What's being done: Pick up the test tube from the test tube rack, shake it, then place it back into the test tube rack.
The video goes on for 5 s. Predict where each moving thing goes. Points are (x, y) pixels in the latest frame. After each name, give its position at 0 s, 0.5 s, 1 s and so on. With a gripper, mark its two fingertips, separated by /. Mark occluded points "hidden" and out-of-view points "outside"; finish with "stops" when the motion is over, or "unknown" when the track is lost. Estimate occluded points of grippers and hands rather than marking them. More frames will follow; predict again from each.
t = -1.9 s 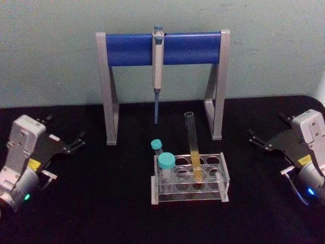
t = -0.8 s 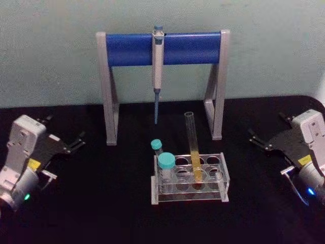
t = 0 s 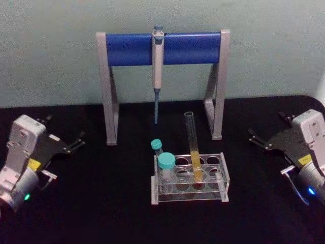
glass test tube with yellow liquid: (194, 148) (194, 148) (194, 148) (194, 148) (194, 148) (194, 148) (194, 148) (194, 148) (194, 148) (195, 147) (198, 138)
robot's right gripper: (252, 130)/(281, 113) (234, 126)/(261, 106) (204, 131)/(227, 107) (189, 132)/(209, 109) (184, 136)/(203, 114) (182, 137)/(200, 116) (182, 137)/(200, 117) (182, 137)/(200, 117) (184, 133)/(197, 120) (189, 129)/(194, 124) (189, 129)/(194, 124)

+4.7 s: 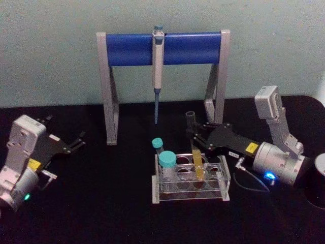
glass test tube with yellow liquid: (196, 146) (200, 132) (205, 118) (212, 105) (223, 98) (223, 101) (218, 105) (208, 110) (201, 117) (210, 121) (216, 113)
robot's right gripper: (189, 129)/(194, 124) (189, 129)/(194, 124) (192, 117)/(196, 112) (212, 86)/(217, 80) (224, 81)/(230, 76) (224, 85)/(230, 80) (219, 89)/(224, 84) (204, 95)/(209, 89) (198, 102)/(202, 95) (210, 106)/(215, 100) (216, 95)/(222, 90)

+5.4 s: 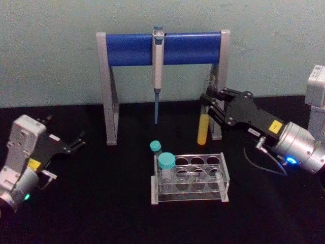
glass test tube with yellow liquid: (206, 110) (200, 123) (217, 123) (212, 113) (204, 123) (218, 120) (215, 115) (211, 121) (207, 128) (204, 132) (201, 135)
robot's right gripper: (203, 94)/(208, 88) (200, 108)/(204, 101) (221, 106)/(225, 100) (208, 96)/(213, 90) (203, 110)/(207, 103) (223, 103)/(228, 97) (211, 101)/(215, 95) (210, 110)/(214, 103) (206, 114)/(210, 108) (203, 115)/(206, 109) (199, 119)/(203, 114)

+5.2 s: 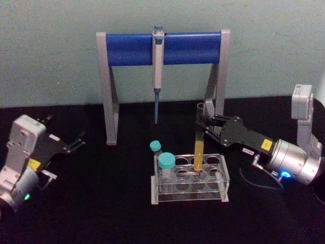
glass test tube with yellow liquid: (200, 137) (198, 141) (197, 144) (197, 147) (197, 148) stops
robot's right gripper: (198, 121)/(201, 116) (196, 125)/(199, 120) (194, 128)/(198, 123) (194, 131)/(197, 126) (193, 132)/(196, 127) (194, 132)/(197, 127) (192, 133)/(197, 125) (188, 138)/(200, 120) (188, 140)/(202, 119) (214, 102)/(239, 83) (235, 114)/(265, 103)

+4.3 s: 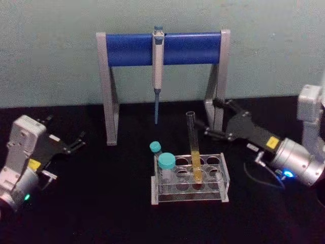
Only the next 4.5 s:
robot's right gripper: (199, 119)/(218, 97) (234, 99)/(264, 86) (234, 127)/(262, 117) stops

